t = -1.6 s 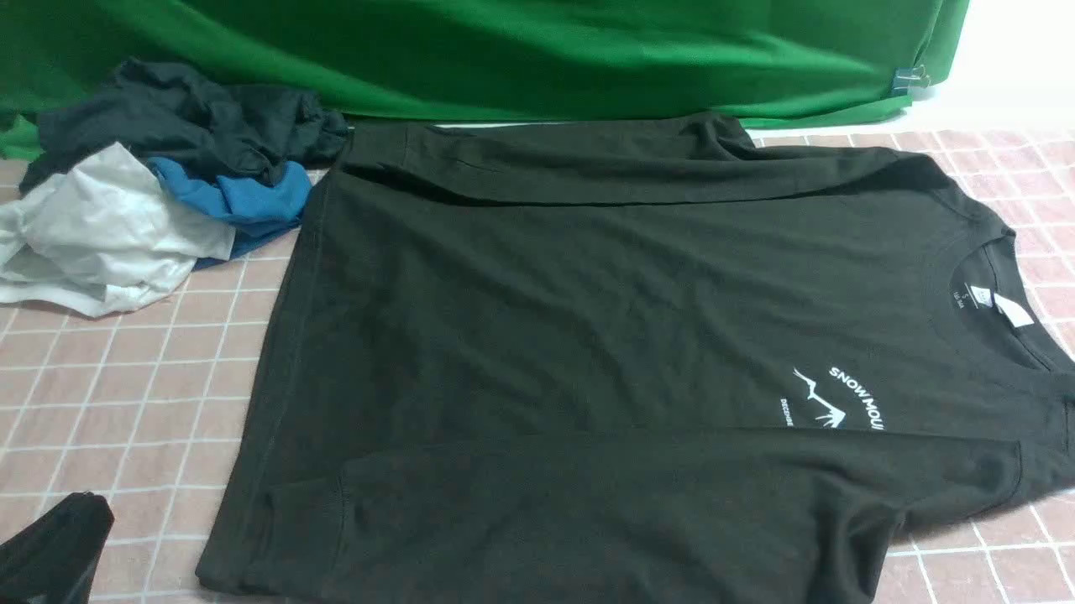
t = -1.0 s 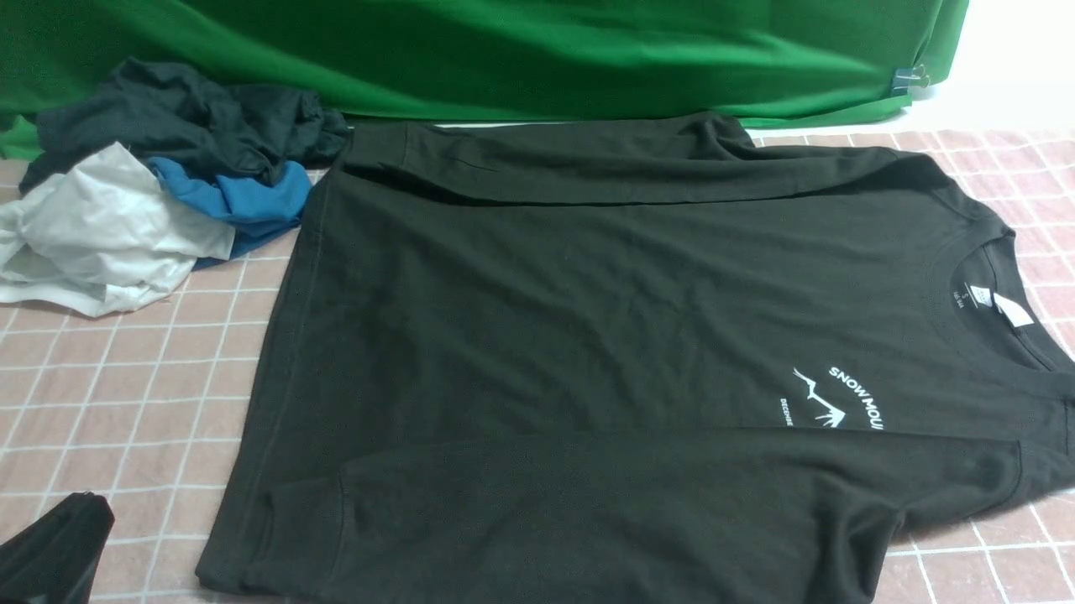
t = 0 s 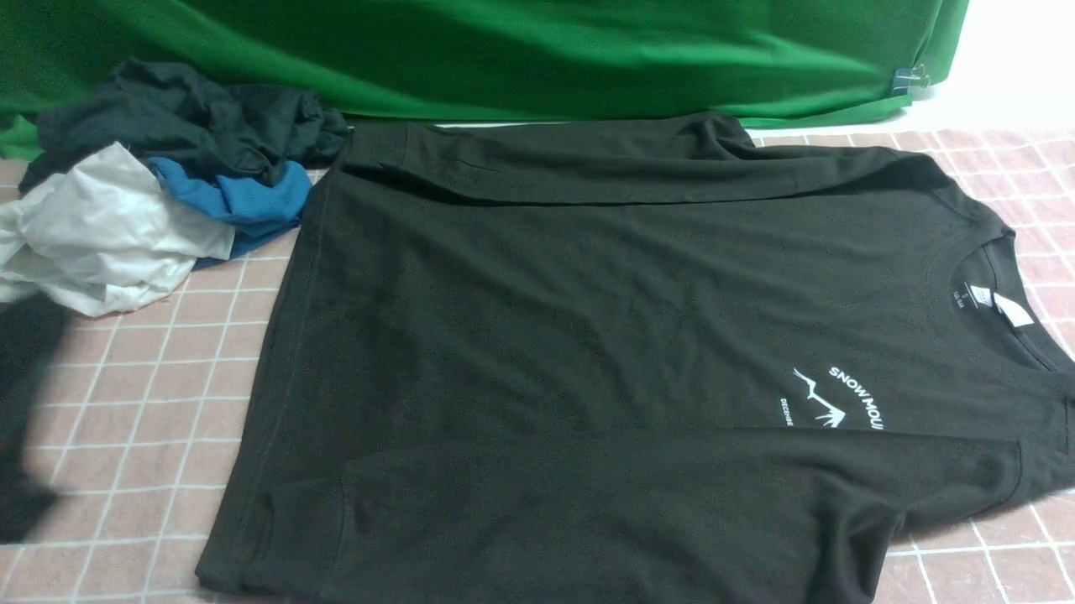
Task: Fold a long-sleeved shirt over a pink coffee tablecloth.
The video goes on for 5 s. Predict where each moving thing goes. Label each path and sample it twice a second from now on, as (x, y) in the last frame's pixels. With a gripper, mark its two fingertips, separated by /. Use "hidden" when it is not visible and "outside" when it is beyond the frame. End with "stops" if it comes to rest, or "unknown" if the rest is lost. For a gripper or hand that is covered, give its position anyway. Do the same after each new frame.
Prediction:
robot's left gripper: (67, 320)/(70, 320) (329, 532)/(332, 534) (285, 479)/(289, 480) (269, 476)/(306, 494) (289, 491)/(298, 495) (299, 413)/(302, 414) (289, 260)/(293, 261) (297, 268)/(320, 279) (316, 136)/(351, 166) (355, 145)/(379, 181) (373, 137)/(394, 169)
robot's right gripper: outside outside outside (1030, 518)/(1056, 485) (1029, 508)/(1054, 475) (1028, 502)/(1054, 470) (1026, 459)/(1053, 429) (1030, 406)/(1059, 384) (1021, 294)/outside (973, 312)/(1038, 285) (971, 320)/(1035, 294)

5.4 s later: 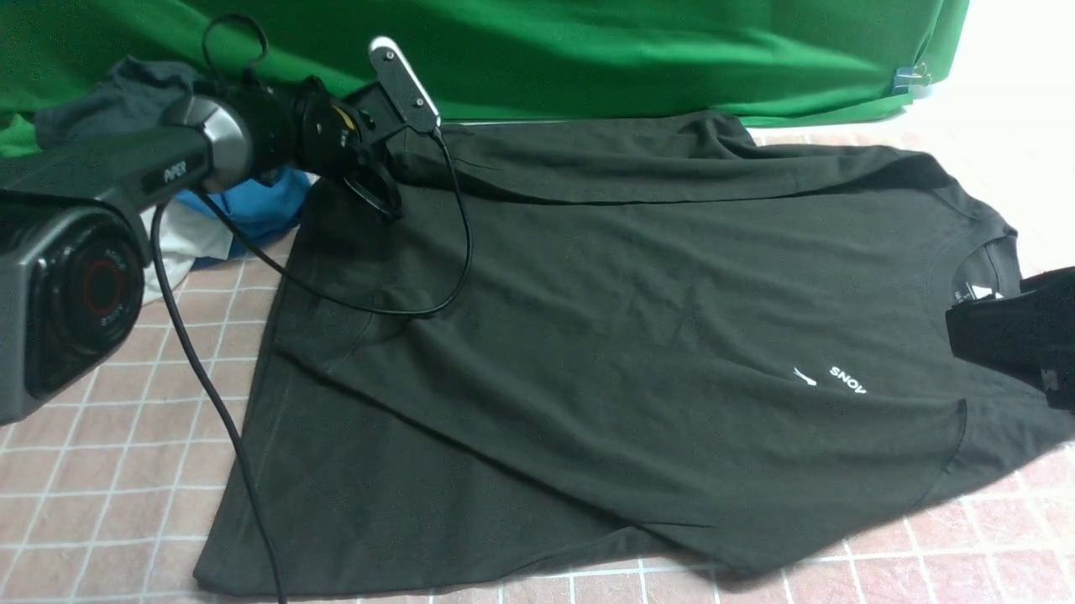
robot's left gripper: (380, 161)/(382, 164) (366, 156)/(368, 160) (346, 242)/(346, 246) (292, 322)/(315, 367) (207, 550)/(262, 567) (201, 570)/(253, 578) (183, 560)/(239, 567) (204, 581)/(259, 585) (226, 601)/(235, 601) (197, 535)/(206, 536) (194, 496)/(202, 498)
robot's right gripper: (967, 330)/(1030, 305) (973, 353)/(1036, 327) (976, 362)/(1038, 332) (977, 366)/(1038, 332) (979, 414)/(1038, 377) (950, 447)/(1005, 411) (946, 448)/(1001, 413) (941, 437)/(996, 401) (936, 425)/(991, 389) (962, 491)/(1020, 467) (882, 490)/(916, 440)

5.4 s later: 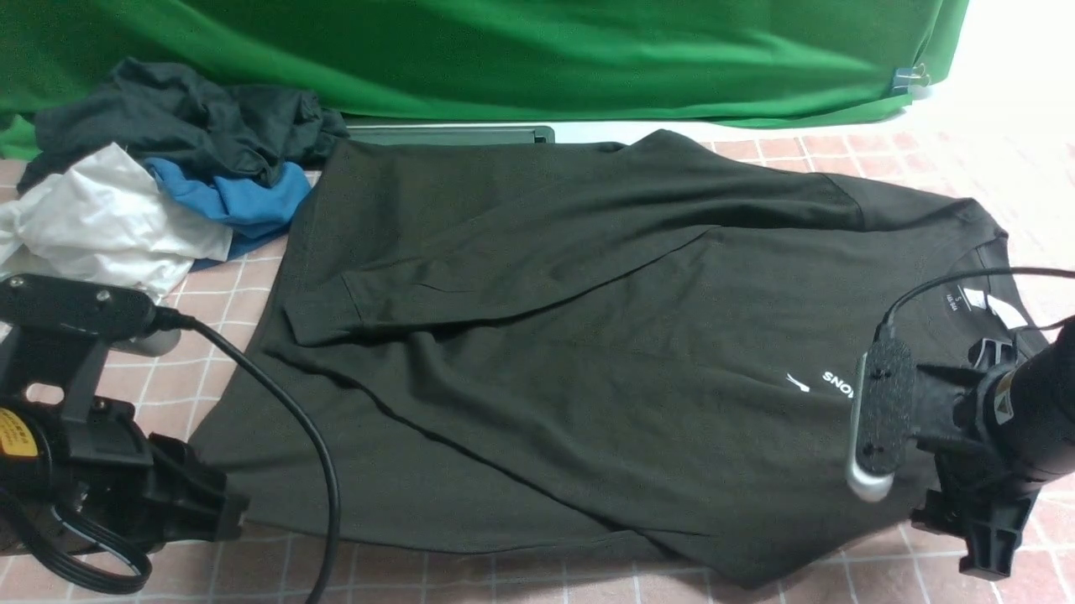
black long-sleeved shirt: (611, 354) (609, 352) (606, 350) (605, 349) (605, 349) (605, 349) (602, 365) (615, 400) (624, 367) (625, 318) (632, 300)
robot's left gripper: (196, 488)/(204, 490) (193, 488)/(202, 490) (190, 489)/(199, 491) (190, 489)/(199, 491) (191, 486)/(200, 488) (190, 488)/(199, 490) (176, 502)/(186, 504) (117, 550)/(127, 553) (202, 385)/(211, 386) (223, 216)/(230, 216) (275, 195)/(282, 196)
robot's right gripper: (925, 520)/(930, 455) (919, 534)/(915, 471) (909, 508)/(908, 475) (892, 481)/(892, 443) (879, 463)/(881, 411) (894, 475)/(894, 454) (919, 479)/(921, 474) (1028, 593)/(1031, 588) (923, 365)/(928, 361) (869, 244)/(873, 241) (839, 203)/(843, 200)

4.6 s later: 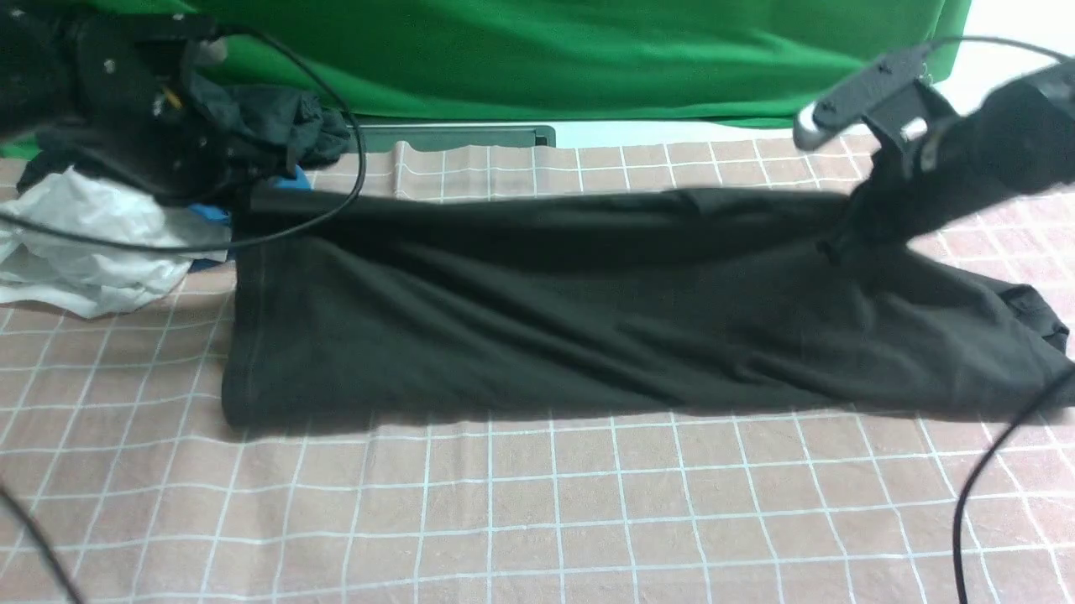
robot's left gripper: (231, 196)/(238, 196) (279, 189)/(289, 190) (261, 111)/(302, 115) (417, 133)/(419, 134) (334, 310)/(336, 311) (313, 308)/(315, 309) stops
robot's right gripper: (859, 224)/(863, 221) (835, 202)/(841, 198) (793, 151)/(812, 145) (710, 213)/(714, 213) (828, 110)/(840, 109) (954, 272)/(1009, 263) (909, 283)/(958, 272) (947, 237)/(951, 236) (951, 201)/(989, 192) (1000, 269)/outside (980, 307)/(1034, 314)

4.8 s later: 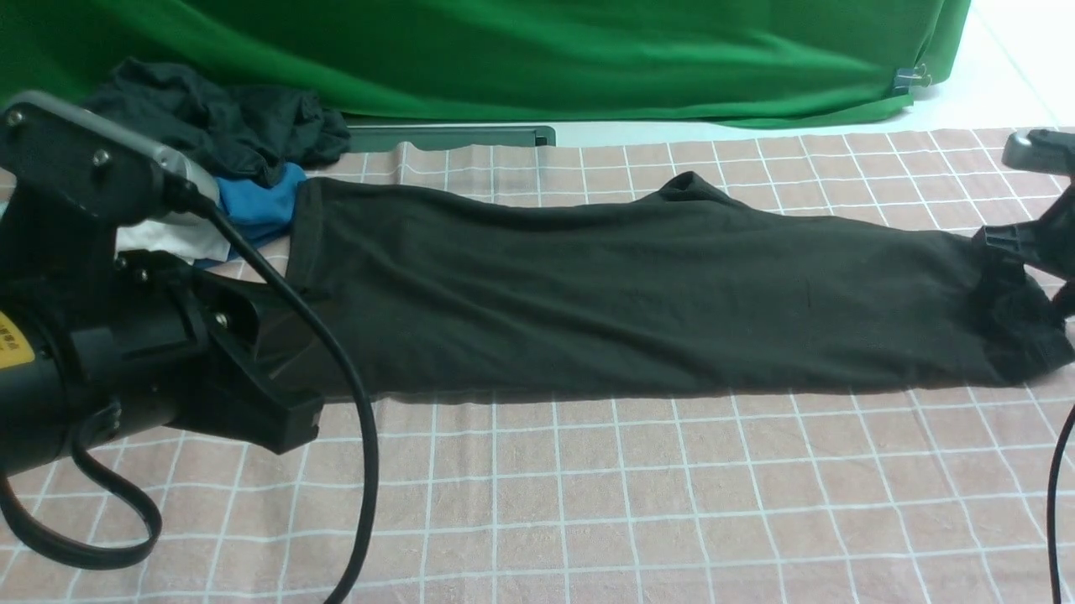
black long-sleeved shirt: (638, 295) (638, 295) (726, 294) (674, 292) (622, 291) (587, 292) (579, 295) (577, 297) (577, 299) (576, 299) (580, 289)
robot's left gripper: (315, 312)/(317, 313) (330, 282)/(333, 284) (303, 253)/(306, 255) (304, 255)/(307, 257) (304, 255)/(307, 257) (305, 259)/(308, 261) (306, 277)/(308, 279) (267, 269)/(270, 270) (265, 269)/(267, 271) (262, 252)/(264, 254) (249, 256)/(252, 257)
robot's right gripper: (979, 304)/(1043, 314) (1008, 298)/(1017, 299) outside (728, 82)/(736, 84) (503, 157)/(511, 158) (437, 173)/(445, 174) (399, 146)/(447, 154) (500, 303)/(504, 302) (579, 272)/(589, 268) (719, 214)/(770, 216) (707, 219)/(718, 219)

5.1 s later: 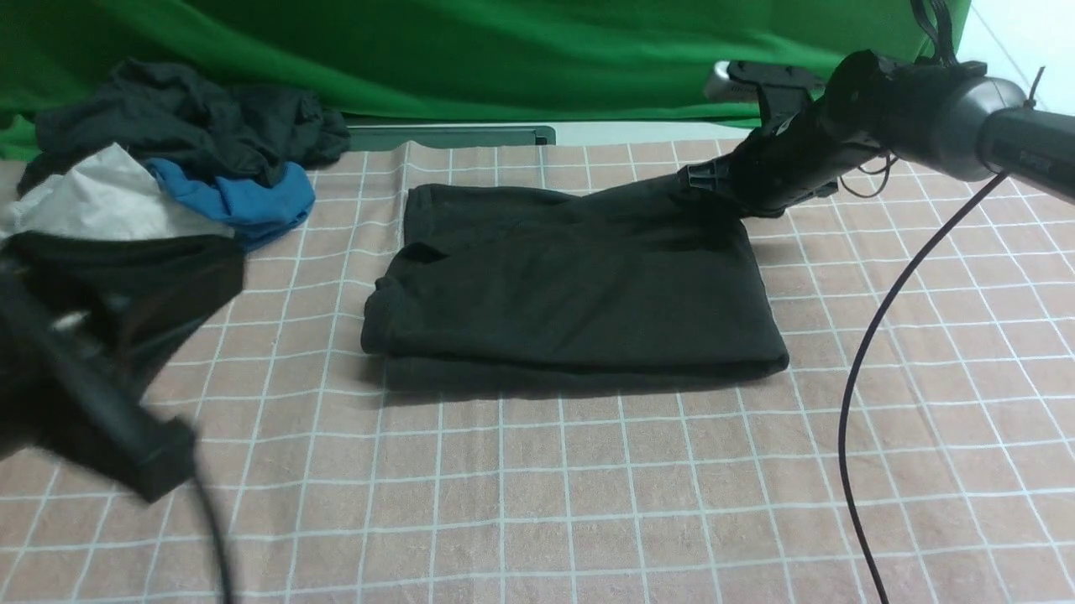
robot's left gripper: (222, 264)/(225, 266) (122, 405)/(125, 407) (140, 426)/(144, 428) (139, 426)/(143, 428) (139, 426)/(142, 428) (137, 425)/(141, 427) (137, 425)/(140, 427) (137, 425)/(140, 427) (112, 397)/(116, 399) (60, 467)/(64, 467) (89, 512)/(92, 513)
robot's right gripper: (706, 211)/(717, 211) (717, 174)/(767, 168) (897, 216)/(933, 215) outside outside outside outside outside outside stops

